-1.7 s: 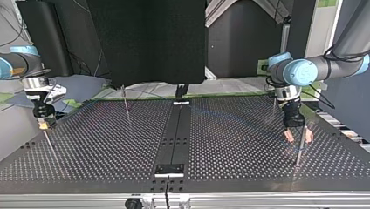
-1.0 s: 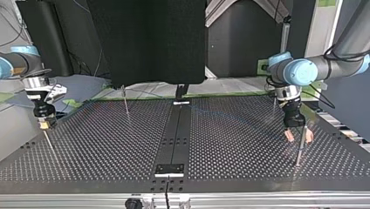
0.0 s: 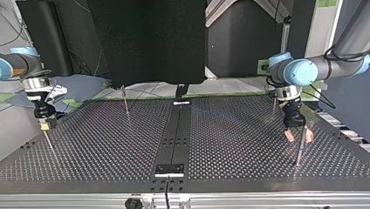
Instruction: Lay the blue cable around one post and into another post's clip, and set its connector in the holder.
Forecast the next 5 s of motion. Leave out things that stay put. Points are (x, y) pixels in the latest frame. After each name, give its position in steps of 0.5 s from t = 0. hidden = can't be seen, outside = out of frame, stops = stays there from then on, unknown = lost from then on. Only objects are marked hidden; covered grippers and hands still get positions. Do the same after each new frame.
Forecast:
robot's left gripper: (297, 134) (297, 134) (297, 134) (297, 133) (303, 133) (301, 120) (311, 116) (327, 127) (341, 137) (343, 139) (332, 127)

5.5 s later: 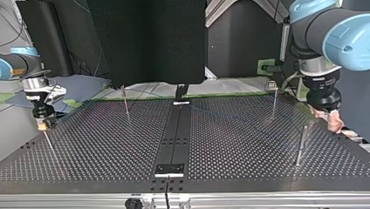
robot's left gripper: (325, 114) (323, 113) (323, 113) (323, 113) (322, 113) (297, 109) (249, 95) (223, 73) (209, 48) (210, 33) (208, 37)

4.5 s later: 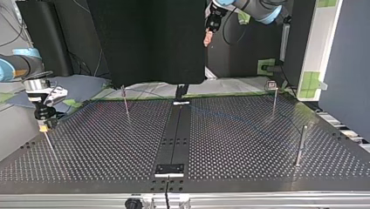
robot's left gripper: (209, 34) (208, 37) (206, 43) (204, 48) (203, 52) (208, 55) (223, 56) stops

